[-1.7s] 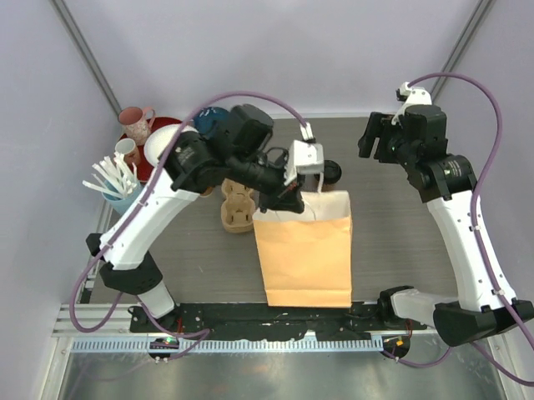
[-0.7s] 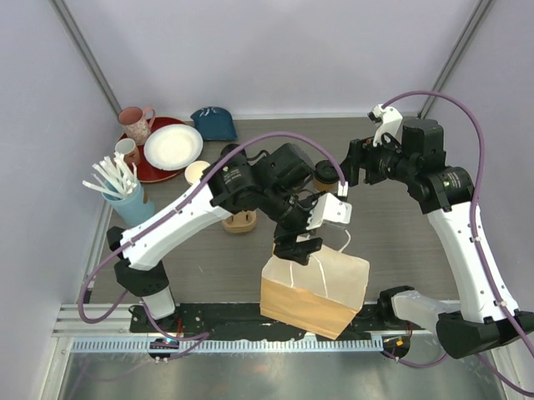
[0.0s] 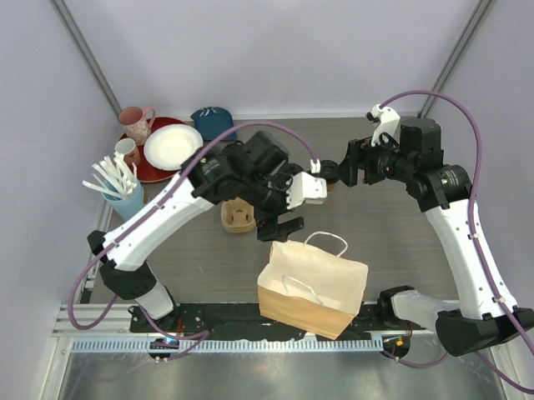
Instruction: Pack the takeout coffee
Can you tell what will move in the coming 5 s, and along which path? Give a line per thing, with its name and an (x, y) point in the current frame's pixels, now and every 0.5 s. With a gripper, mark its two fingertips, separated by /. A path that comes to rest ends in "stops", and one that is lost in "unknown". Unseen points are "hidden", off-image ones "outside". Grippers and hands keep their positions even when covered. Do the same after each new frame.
brown paper bag: (312, 288) (317, 264) (321, 240) stops
robot's left gripper: (286, 208)/(287, 241) (285, 244)/(285, 246) (285, 219)/(285, 219) (289, 201)/(292, 214) (267, 162)/(279, 189) (216, 196)/(229, 203) (220, 200)/(231, 203) (222, 202)/(229, 204) (224, 204)/(227, 205) (226, 202)/(228, 202) (227, 198)/(229, 199)
robot's right gripper: (335, 172)/(357, 165) (336, 172)/(358, 165) (347, 157)/(372, 153) (348, 152)/(374, 149) (347, 152)/(372, 150) (345, 157)/(370, 155) (345, 161)/(370, 158) stops

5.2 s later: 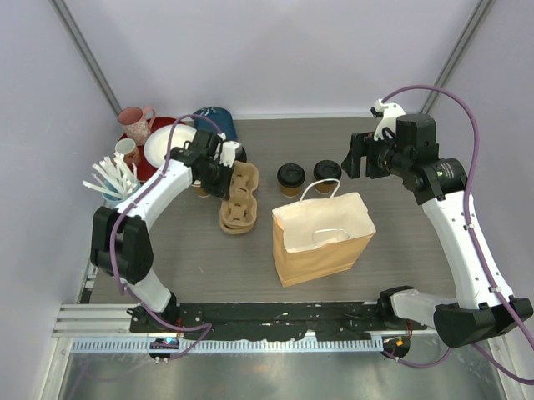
robot's left gripper: (226, 197)/(228, 197) (223, 201)/(227, 203) (222, 201)/(228, 203) (221, 201)/(226, 203) (222, 203)/(226, 205) (224, 203)/(225, 203) (225, 203)/(226, 203) (224, 202)/(227, 203) (222, 202)/(229, 204) (226, 183)/(237, 194) (230, 192)/(237, 204)

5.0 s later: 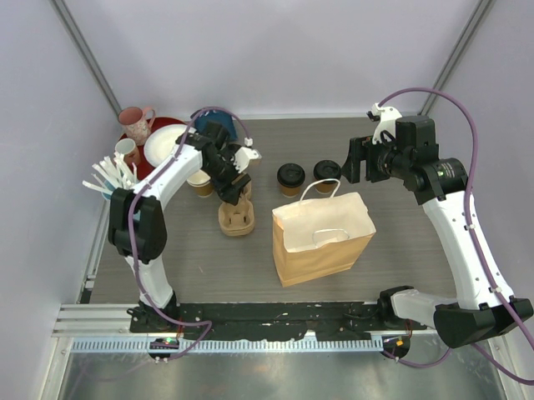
cardboard cup carrier: (236, 203) (236, 203) (237, 205) (237, 206) (237, 206) (237, 206) (237, 205) (236, 201) (237, 195) (237, 191) (229, 155)
robot's left gripper: (230, 191)/(237, 203) (233, 196)/(238, 204) (236, 200)/(236, 200) (234, 195)/(239, 206) (236, 199)/(239, 206) (236, 199)/(238, 204) (236, 197)/(238, 203) (236, 195)/(237, 199) (236, 191)/(238, 194) (235, 188)/(237, 190) (227, 149)/(230, 151)
robot's right gripper: (343, 171)/(367, 166) (343, 171)/(367, 166) (343, 171)/(367, 166) (342, 171)/(366, 166) (342, 172)/(366, 166) (342, 172)/(366, 166) (341, 173)/(365, 167) (341, 173)/(365, 167) (341, 173)/(365, 167) (341, 173)/(365, 167) (351, 137)/(376, 135)

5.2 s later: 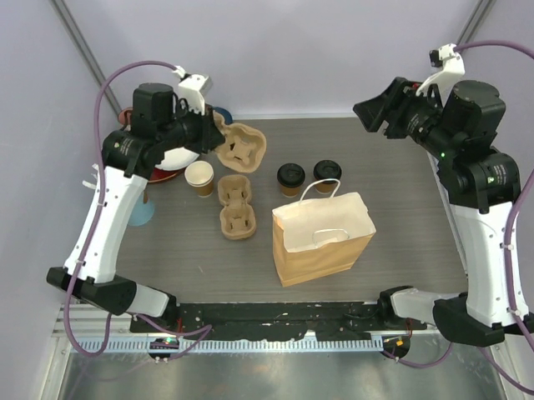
brown paper bag: (321, 238) (321, 238) (321, 238) (321, 238) (321, 238) (321, 238) (321, 238) (321, 238) (321, 238) (321, 238) (296, 239)
cardboard cup carrier: (225, 141) (225, 139) (226, 140) (229, 140) (229, 144) (229, 153) (229, 162) (271, 153) (334, 137) (344, 164) (331, 170)
robot's left gripper: (221, 138)/(225, 139) (218, 135)/(221, 134) (219, 136)/(222, 134) (219, 139)/(222, 137) (222, 136)/(224, 134) (225, 141)/(226, 140) (216, 152)/(231, 144) (212, 135)/(228, 136) (263, 178)/(274, 198) (289, 200)/(297, 217) (281, 217)/(281, 217)
robot's right gripper: (353, 107)/(374, 108) (246, 132)/(267, 125) (216, 151)/(233, 139) (217, 145)/(232, 135) (227, 142)/(228, 141) (231, 146)/(231, 146) (245, 161)/(245, 160) (255, 139)/(255, 139) (350, 134)/(350, 134) (363, 172)/(363, 172) (357, 186)/(358, 186)

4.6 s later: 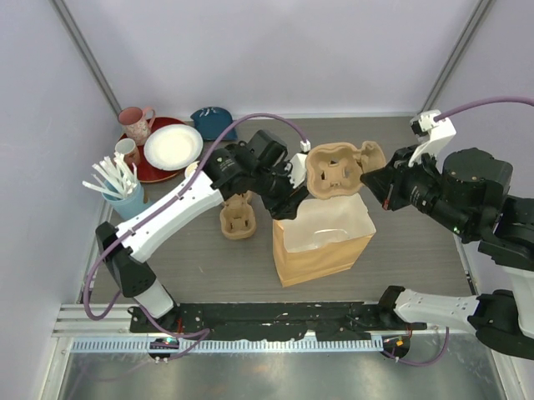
brown paper bag: (321, 238) (291, 240) (261, 242) (236, 243) (237, 229) (235, 222) (265, 219) (270, 223) (273, 227) stops
cardboard cup carrier: (344, 169) (328, 170) (313, 171) (299, 170) (299, 169) (299, 169) (276, 175) (275, 193) (276, 211) (276, 222) (276, 228)
second cardboard cup carrier: (237, 207) (237, 207) (237, 207) (237, 207) hidden hidden (237, 198) (238, 194) (238, 189) stops
robot's left gripper: (289, 203)/(296, 217) (275, 219)/(275, 219) (235, 228)/(235, 229) (208, 232)/(208, 232) (209, 200)/(209, 200) (216, 186)/(216, 186) (234, 204)/(234, 204) (242, 207)/(242, 207) (246, 211)/(247, 212) (251, 212)/(251, 212) (254, 210)/(254, 211)
robot's right gripper: (361, 175)/(361, 175) (357, 188)/(357, 188) (336, 180)/(336, 180) (320, 172)/(320, 172) (320, 171)/(320, 171) (320, 171)/(320, 171) (298, 176)/(298, 176) (292, 201)/(292, 201) (290, 207)/(290, 207) (285, 226)/(285, 226) (280, 229)/(280, 229)

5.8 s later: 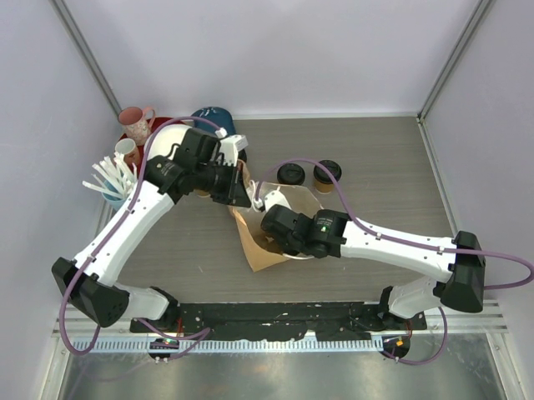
brown paper bag: (277, 225) (278, 224) (277, 226) (278, 231) (278, 238) (276, 240) (273, 243) (269, 245) stops
cardboard cup carrier: (275, 238) (276, 237) hidden hidden hidden hidden hidden (266, 257) (260, 259) stops
robot's left gripper: (250, 203)/(250, 203) (255, 205)/(255, 205) (251, 208)/(251, 208) (247, 207)/(247, 207) (244, 213)/(244, 213) (243, 217)/(244, 217) (244, 220)/(245, 221) (239, 225)/(239, 226) (230, 227)/(230, 227) (234, 226)/(234, 226) (237, 223)/(237, 224)
robot's right gripper: (286, 243)/(286, 242) (288, 241)/(288, 241) (286, 247)/(286, 247) (276, 251)/(292, 241) (264, 231)/(289, 216) (261, 212)/(286, 196) (262, 183)/(291, 166) (334, 125)/(363, 123) (339, 153)/(352, 154) (336, 166)/(344, 166) (333, 171)/(338, 171)

